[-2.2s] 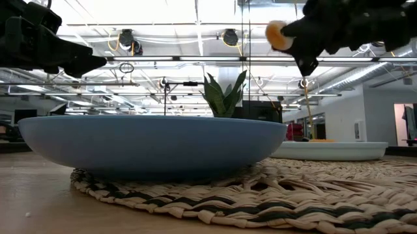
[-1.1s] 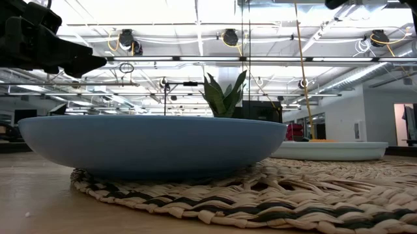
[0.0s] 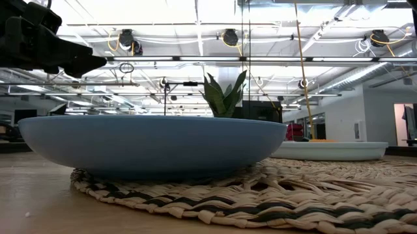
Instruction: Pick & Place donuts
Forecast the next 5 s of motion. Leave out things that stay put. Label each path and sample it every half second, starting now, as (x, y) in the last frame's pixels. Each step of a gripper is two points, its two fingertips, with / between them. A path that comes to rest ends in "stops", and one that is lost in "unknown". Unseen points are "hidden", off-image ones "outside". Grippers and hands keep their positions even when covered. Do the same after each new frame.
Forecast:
white-iced donut: hidden hidden (259, 2) (255, 35) (266, 84) (276, 112) hidden hidden hidden hidden hidden
robot's right gripper: outside outside outside (254, 42)/(253, 45) (270, 94)/(267, 95) (278, 118)/(275, 118) (280, 124)/(277, 124) (267, 138)/(266, 137) (274, 147)/(273, 146) (278, 140)/(276, 140) (275, 99)/(276, 103)

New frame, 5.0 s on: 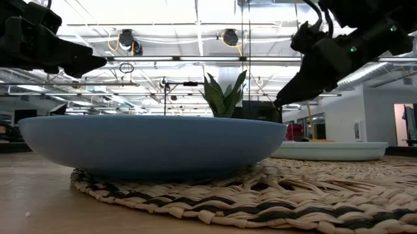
robot's right gripper: (275, 99)/(276, 103) (274, 102)/(281, 102) (285, 129)/(296, 131) (290, 135)/(301, 136) (285, 141)/(298, 143) (281, 147)/(293, 147) (279, 145)/(292, 146) (280, 145)/(292, 144) (281, 144)/(291, 144) (283, 145)/(288, 145) (283, 145)/(287, 145)

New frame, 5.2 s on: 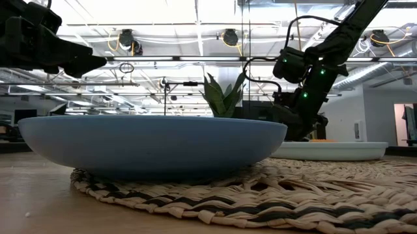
chocolate-iced donut: hidden hidden hidden hidden hidden (244, 118) (239, 112) (237, 99) (238, 80) (240, 60) (248, 41)
robot's right gripper: (283, 145)/(287, 145) (283, 145)/(287, 145) (280, 143)/(284, 143) (271, 137)/(274, 137) (255, 125)/(258, 125) (243, 113)/(246, 113) (240, 110)/(242, 111) (231, 95)/(233, 96) (227, 79)/(228, 81) (230, 63)/(230, 66) (240, 39)/(238, 44)

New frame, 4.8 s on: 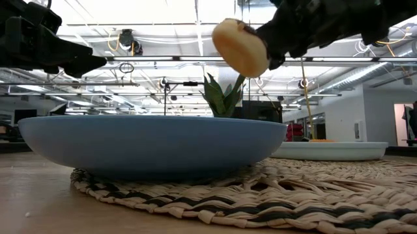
chocolate-iced donut: (241, 48) (259, 30) (288, 13) (287, 14) hidden hidden hidden (189, 15) (192, 74) (222, 99) (203, 107)
robot's right gripper: (235, 46)/(234, 50) (249, 29)/(246, 36) (269, 11)/(262, 20) (269, 12)/(262, 20) outside outside outside (184, 11)/(182, 19) (188, 71)/(187, 74) (208, 94)/(205, 96) (193, 103)/(191, 104)

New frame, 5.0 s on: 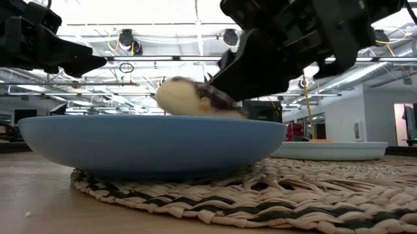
chocolate-iced donut: (203, 107) (197, 124) (197, 128) hidden hidden hidden hidden hidden hidden hidden hidden
robot's right gripper: (193, 103)/(191, 104) (194, 121)/(192, 120) (195, 122)/(194, 122) (195, 122)/(193, 121) (203, 106)/(199, 108) (270, 119)/(261, 121) (282, 101)/(279, 104) (278, 86)/(286, 89) (279, 86)/(287, 89) (293, 92)/(289, 96) (285, 74)/(277, 80)

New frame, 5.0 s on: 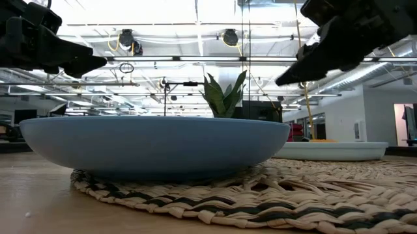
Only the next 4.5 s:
robot's right gripper: (285, 74)/(277, 80) (249, 48)/(250, 58) (223, 101)/(227, 104) (217, 147)/(224, 146) (209, 138)/(216, 139) (205, 134)/(213, 136) (203, 145)/(211, 146) (200, 145)/(209, 147) (198, 148)/(206, 150) (198, 147)/(204, 148)

